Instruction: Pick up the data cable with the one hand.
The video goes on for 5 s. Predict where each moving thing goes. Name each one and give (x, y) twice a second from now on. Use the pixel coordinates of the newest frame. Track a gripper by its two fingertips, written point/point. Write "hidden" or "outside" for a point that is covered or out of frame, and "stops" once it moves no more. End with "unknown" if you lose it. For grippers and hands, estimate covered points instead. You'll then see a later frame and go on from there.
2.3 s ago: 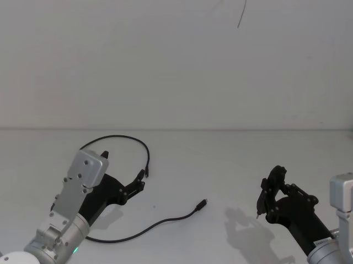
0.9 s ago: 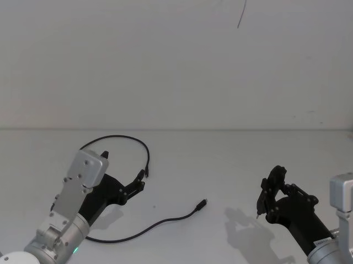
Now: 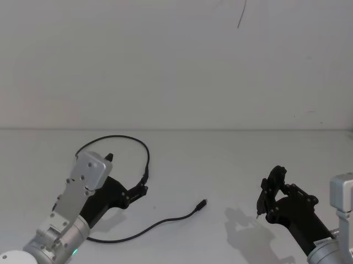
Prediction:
robot's left gripper: (114, 155)/(147, 176) (125, 166)/(151, 194) (128, 181)/(149, 211) (136, 194)/(156, 221) (140, 200)/(160, 226) (144, 195)/(164, 222) (147, 194)/(165, 222) (149, 198)/(167, 227) (151, 202)/(166, 228) (154, 209)/(162, 222) (156, 215)/(157, 217)

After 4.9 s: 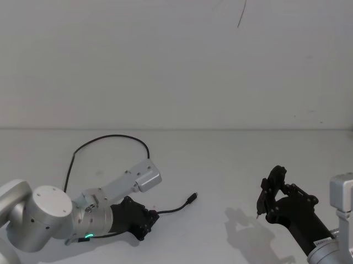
black data cable: (124, 187) (125, 184) (127, 180) (128, 179) stops
black voltage tester pen: (270, 190) (269, 178) (266, 164) (259, 154) (252, 144) (245, 139) (238, 135) (235, 135) (235, 137) stops
robot's left gripper: (156, 214)/(158, 217) (157, 213)/(158, 215) (159, 203)/(160, 206) (158, 198)/(159, 201) stops
robot's right gripper: (266, 182)/(276, 180) (265, 178)/(275, 175) (262, 156)/(272, 153) (255, 141)/(264, 138) (247, 134)/(256, 131) (241, 129)/(250, 127) (235, 127)/(243, 125) (232, 127)/(240, 125) (232, 129)/(240, 127) stops

